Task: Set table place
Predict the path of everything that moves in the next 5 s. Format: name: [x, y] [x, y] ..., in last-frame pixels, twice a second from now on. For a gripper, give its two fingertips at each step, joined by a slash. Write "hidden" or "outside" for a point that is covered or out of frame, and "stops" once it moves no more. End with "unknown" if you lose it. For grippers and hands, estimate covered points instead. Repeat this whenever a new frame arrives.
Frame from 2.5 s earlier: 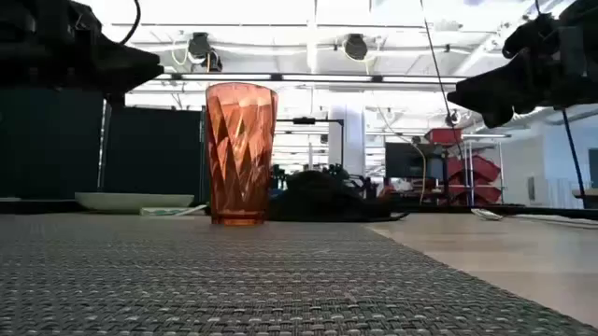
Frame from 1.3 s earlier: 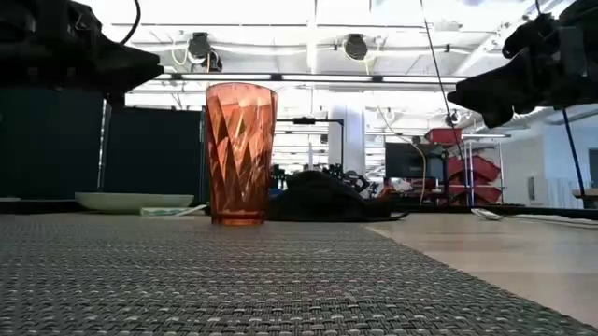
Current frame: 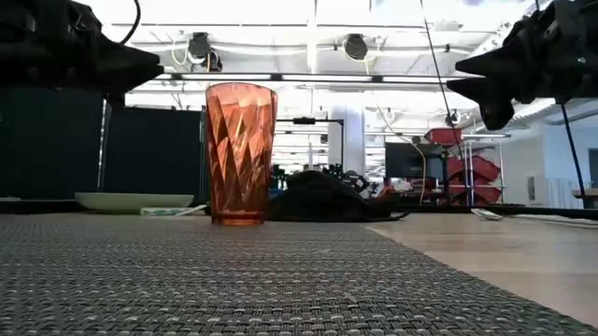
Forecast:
orange faceted cup: [240, 152] [240, 152] [240, 152] [240, 152] [240, 152] [240, 152] [240, 152] [240, 152] [240, 152] [257, 152] [300, 152]
gray woven placemat: [238, 278] [238, 278] [238, 278] [238, 278] [238, 278] [238, 278] [238, 278] [238, 278] [238, 278] [247, 278] [268, 278]
left gripper: [163, 70]/[159, 59] [164, 68]/[159, 57] [146, 35]/[141, 29] [131, 2]/[126, 2] [149, 15]/[150, 10] [168, 27]/[174, 18] [174, 35]/[178, 24] [174, 35]/[178, 24] [174, 35]/[178, 24] [175, 32]/[179, 20] [178, 24]/[182, 12]
right gripper: [446, 85]/[455, 66] [446, 84]/[454, 65] [452, 41]/[460, 31] [444, 5]/[450, 3] [373, 31]/[373, 18] [302, 57]/[296, 34] [321, 129]/[311, 109] [288, 183]/[301, 164] [304, 200]/[310, 186] [344, 215]/[345, 205] [420, 225]/[417, 220]

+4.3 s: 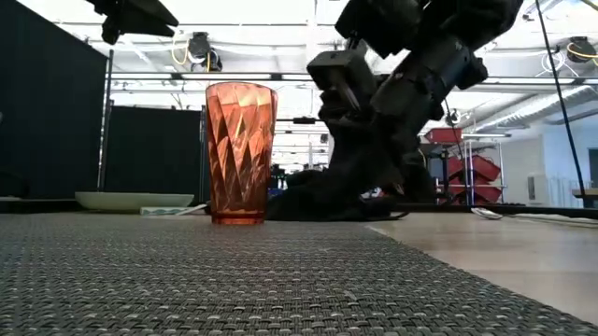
orange faceted cup: [240, 152] [283, 152] [325, 151] [357, 152] [368, 152] [367, 152] [387, 150] [394, 150] [387, 151] stops
gray woven placemat: [238, 278] [259, 278] [281, 278] [296, 278] stops
left gripper: [174, 35]/[178, 23] [177, 27]/[181, 15] [180, 20]/[184, 8] [181, 16]/[185, 3] [181, 17]/[185, 4] [181, 17]/[185, 4] [181, 17]/[185, 4] [181, 16]/[185, 3] [182, 15]/[185, 2] [182, 15]/[185, 3] [166, 53]/[173, 44]
right gripper: [313, 211]/[316, 200] [390, 221]/[388, 214] [466, 231]/[461, 228] [523, 235]/[515, 235] [551, 236]/[542, 235] [570, 245]/[559, 243] [588, 251]/[583, 249] [596, 251]/[596, 249] [596, 246]/[587, 244] [553, 192]/[535, 182] [495, 114]/[479, 97]

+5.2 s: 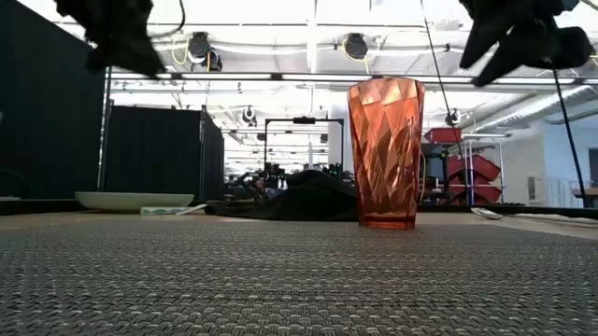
left gripper: [155, 78]/[165, 71] [130, 93]/[142, 87] [121, 111]/[133, 105] [95, 148]/[108, 145] [75, 179]/[89, 178] [76, 185]/[93, 183] [78, 191]/[97, 189] [76, 194]/[96, 192] [73, 194]/[94, 192] [65, 202]/[84, 197] [78, 206]/[97, 198]
right gripper: [475, 85]/[462, 67] [464, 71]/[454, 56] [446, 63]/[440, 49] [442, 58]/[437, 44] stops

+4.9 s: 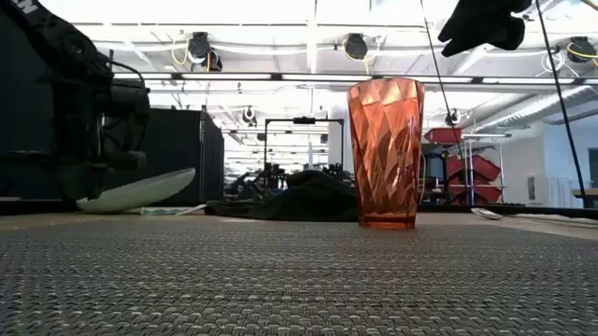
pale green plate: [137, 192] [165, 198] [193, 183] [176, 139] [157, 88] [140, 35] [237, 41] [291, 105] [269, 218] [275, 243] [292, 245]
white and green utensil: [173, 211] [187, 212] [196, 213] [196, 212] [195, 212] [195, 212] [195, 212] hidden hidden hidden hidden
left gripper: [72, 207]/[93, 199] [102, 203]/[117, 196] [136, 180]/[147, 174] [112, 134]/[123, 125] [73, 96]/[84, 83] [33, 61]/[45, 45] [114, 53]/[124, 35] outside [207, 189]/[216, 183] [217, 190]/[225, 184] [229, 196]/[240, 187]
right gripper: [442, 55]/[438, 40] [441, 54]/[437, 39] [441, 53]/[437, 38] [441, 56]/[437, 42] [442, 61]/[436, 47] [443, 67]/[436, 53] [444, 58]/[437, 43] outside [443, 40]/[439, 21] stops

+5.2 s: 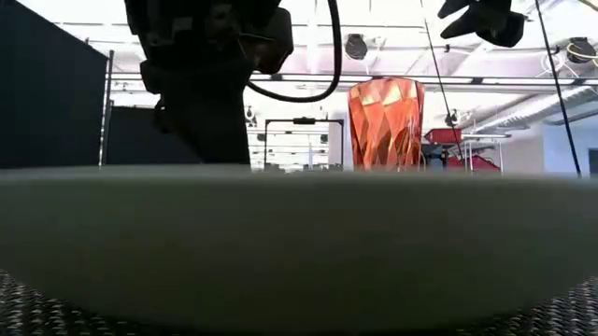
left gripper: [234, 201]/[249, 190] [254, 155]/[271, 147] [244, 56]/[257, 49] [249, 81]/[261, 77] [257, 130]/[264, 123] [262, 123]/[268, 117] [269, 120]/[274, 113] stops
right gripper: [440, 36]/[438, 17] [440, 36]/[438, 17] [440, 36]/[438, 18] [421, 46]/[419, 32] [366, 129]/[360, 112] [347, 165]/[355, 154] [339, 182]/[344, 170] [335, 181]/[339, 173] [331, 170]/[335, 163] [326, 157]/[330, 151] [320, 138]/[322, 132]

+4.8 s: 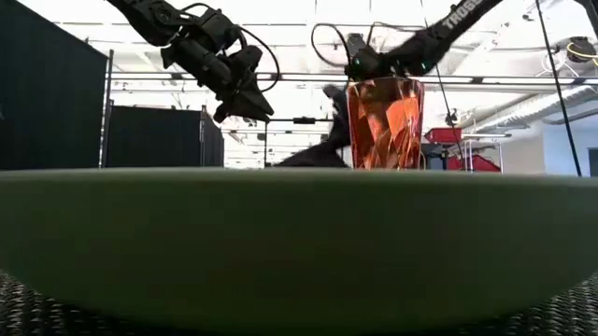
black cloth napkin: [313, 177] [310, 163] [310, 158] [311, 158] [316, 156] [325, 153] [340, 147] [340, 147] [340, 147] [339, 148] [314, 148]
left gripper: [269, 121]/[274, 114] [274, 121]/[278, 115] [281, 120]/[287, 114] [285, 117]/[292, 111] [283, 116]/[291, 108] [280, 114]/[289, 104] [282, 118]/[292, 105] [297, 130]/[306, 115] [306, 120]/[311, 112] [315, 106]/[319, 99] [297, 89]/[301, 83]
right gripper: [323, 148]/[327, 143] [315, 122]/[314, 117] [315, 113]/[312, 109] [317, 113]/[314, 108] [325, 108]/[322, 104] [338, 104]/[335, 99] [353, 92]/[349, 88] [353, 92]/[349, 88] [353, 92]/[349, 88] [358, 95]/[349, 89] [369, 104]/[358, 96]

